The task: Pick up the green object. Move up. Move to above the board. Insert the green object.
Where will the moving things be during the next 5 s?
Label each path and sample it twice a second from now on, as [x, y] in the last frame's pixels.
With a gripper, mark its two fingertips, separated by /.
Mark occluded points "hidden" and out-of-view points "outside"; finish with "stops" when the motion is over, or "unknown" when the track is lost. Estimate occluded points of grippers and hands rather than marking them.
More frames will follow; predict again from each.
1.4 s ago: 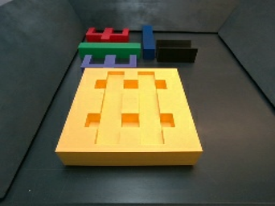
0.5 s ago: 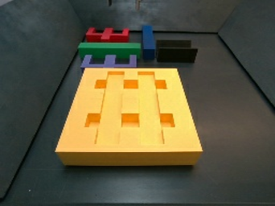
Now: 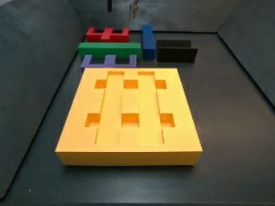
green rectangular block: [110, 51] [110, 51] [110, 51] [110, 51] [110, 51] [110, 51] [110, 51] [109, 50] [109, 48] [108, 47] [108, 42]
robot gripper: [109, 12]/[132, 19] [112, 17]/[128, 26] [116, 22]/[124, 34] [115, 28]/[118, 40] [111, 34]/[110, 46] [111, 38]/[107, 51] [110, 43]/[108, 54] [109, 45]/[107, 53] [109, 44]/[108, 51] [109, 44]/[107, 50] [108, 38]/[106, 45]

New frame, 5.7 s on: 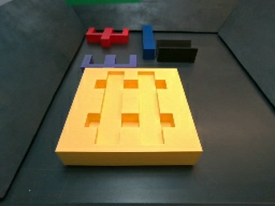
green rectangular block: [104, 0] hidden hidden hidden hidden hidden hidden [113, 18] [112, 48] [111, 75] [109, 93]
robot gripper: outside outside outside outside outside outside outside outside outside [98, 70]/[125, 70] [97, 92]/[122, 92]

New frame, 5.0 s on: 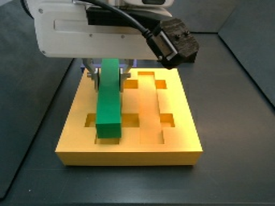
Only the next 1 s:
green rectangular block: [109, 93] [107, 98] [108, 98]
robot gripper: [97, 92]/[122, 92] [95, 96]/[120, 96] [96, 96]/[121, 97]

